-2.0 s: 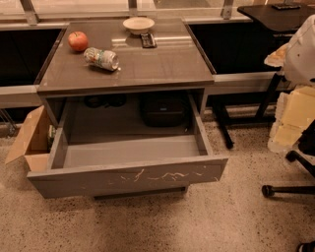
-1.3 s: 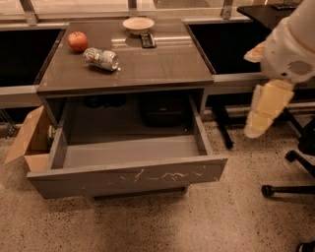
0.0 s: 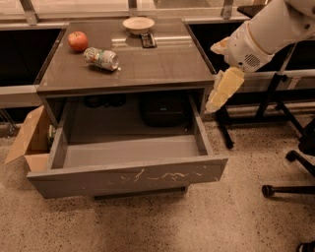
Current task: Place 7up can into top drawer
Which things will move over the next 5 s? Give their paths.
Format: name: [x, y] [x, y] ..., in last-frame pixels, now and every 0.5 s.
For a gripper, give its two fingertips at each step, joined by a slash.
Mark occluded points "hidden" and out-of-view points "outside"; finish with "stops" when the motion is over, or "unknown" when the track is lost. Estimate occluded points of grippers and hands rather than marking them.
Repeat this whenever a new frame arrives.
robot gripper: [209, 109]/[212, 48] [193, 98]/[199, 42] [171, 82]/[181, 30] [153, 70]/[166, 21] [148, 68]/[162, 20] [133, 64]/[149, 20] [119, 62]/[135, 21] [111, 61]/[127, 22] [104, 63]/[123, 25] [97, 69]/[118, 36] [95, 73]/[115, 43]

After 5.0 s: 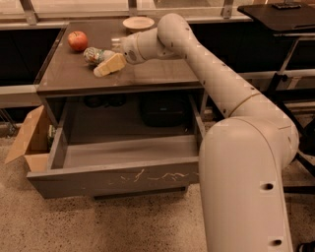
7up can: [101, 59] [101, 59] [101, 59] [101, 59] [101, 59] [101, 58] [100, 57] [92, 56] [88, 57] [87, 59] [86, 70]
robot gripper: [95, 73]/[115, 43] [97, 74]/[115, 44] [98, 74]/[115, 45] [98, 74]/[115, 47] [96, 75]/[112, 48] [94, 71]/[108, 48] [93, 65]/[102, 51] [87, 64]/[95, 48] [84, 64]/[92, 48] [86, 67]/[91, 49] [86, 79]/[89, 59]

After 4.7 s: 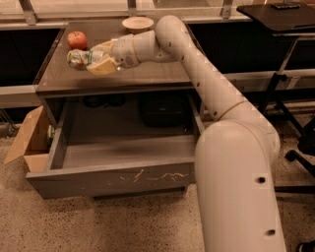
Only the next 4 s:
7up can: [87, 60] [85, 75] [83, 91] [82, 106] [85, 123] [93, 138] [102, 143] [109, 146] [114, 149]
robot gripper: [87, 68]/[91, 49] [86, 84]/[88, 64] [84, 99]/[85, 79] [85, 115]/[84, 94] [89, 130]/[87, 111] [96, 145]/[94, 127] [105, 150]/[104, 134] [111, 152]/[110, 134] [115, 153]/[114, 132]

